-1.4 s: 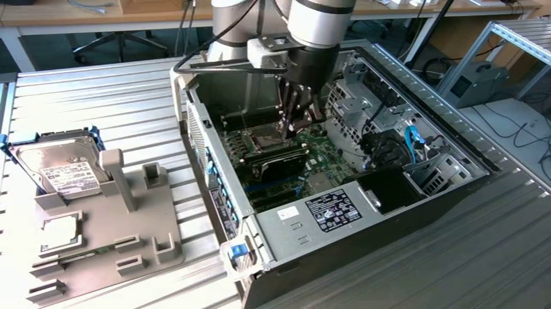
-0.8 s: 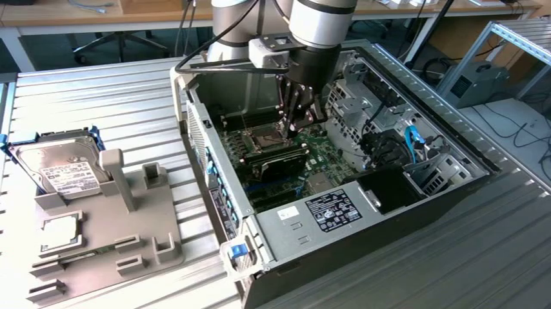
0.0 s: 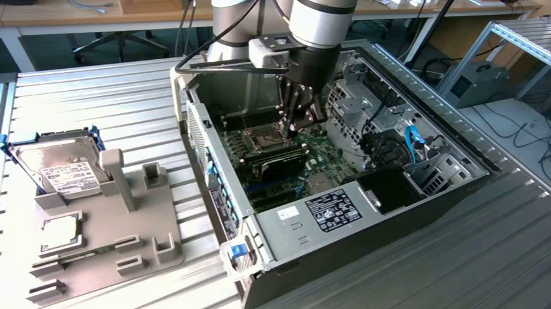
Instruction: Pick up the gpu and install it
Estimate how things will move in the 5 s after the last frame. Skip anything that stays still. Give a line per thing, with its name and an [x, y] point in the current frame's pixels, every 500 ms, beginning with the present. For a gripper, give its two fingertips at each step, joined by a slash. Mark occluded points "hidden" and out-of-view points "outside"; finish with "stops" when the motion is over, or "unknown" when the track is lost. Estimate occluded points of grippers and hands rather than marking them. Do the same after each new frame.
gripper: [290, 135]/[290, 136] [286, 136]/[286, 137] [281, 139]/[282, 140] [277, 144]/[277, 144] [274, 147]/[275, 148] [270, 150]/[270, 151] [268, 155]/[268, 156] [265, 158]/[265, 158] [261, 160]/[262, 161] stops

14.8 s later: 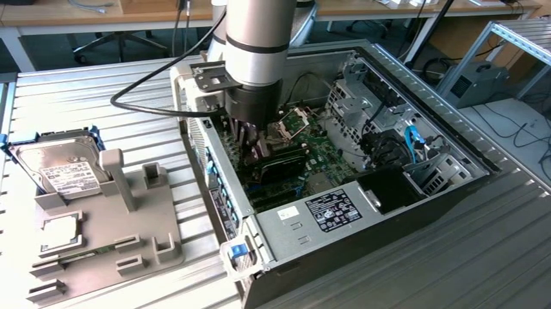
gripper: [248, 169]/[248, 170] [244, 171]/[245, 172] [243, 174]/[244, 174] [243, 172]/[244, 173] [251, 164]/[251, 165] [260, 162]/[261, 162] [272, 158]/[272, 159] [279, 156]/[280, 156] [286, 154]/[286, 154] stops

